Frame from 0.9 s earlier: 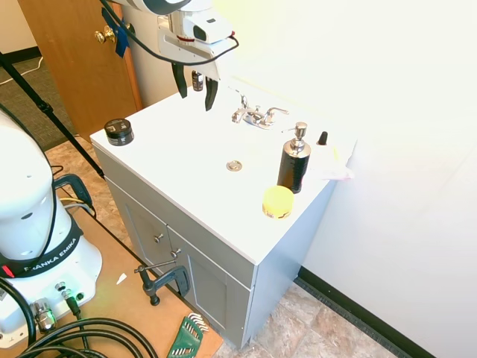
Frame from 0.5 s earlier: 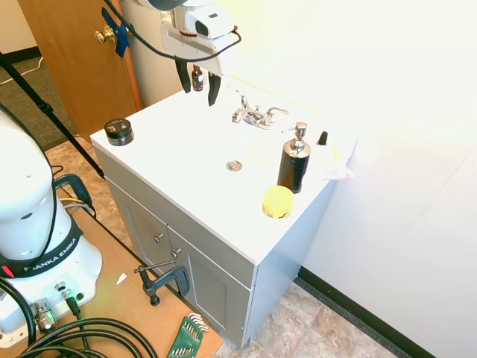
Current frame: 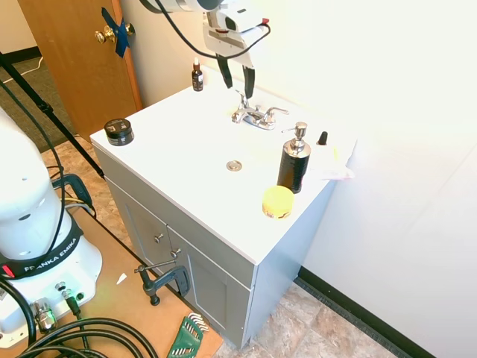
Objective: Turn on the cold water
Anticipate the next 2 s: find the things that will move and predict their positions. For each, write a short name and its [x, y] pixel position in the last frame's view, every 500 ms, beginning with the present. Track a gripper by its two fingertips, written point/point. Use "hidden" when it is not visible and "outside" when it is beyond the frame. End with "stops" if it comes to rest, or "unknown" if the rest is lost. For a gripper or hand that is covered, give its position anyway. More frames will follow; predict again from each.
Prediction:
gripper: [254, 93]/[237, 84] [284, 97]/[268, 89] [295, 111]/[280, 104] [294, 120]/[279, 113] [282, 116]/[267, 108]

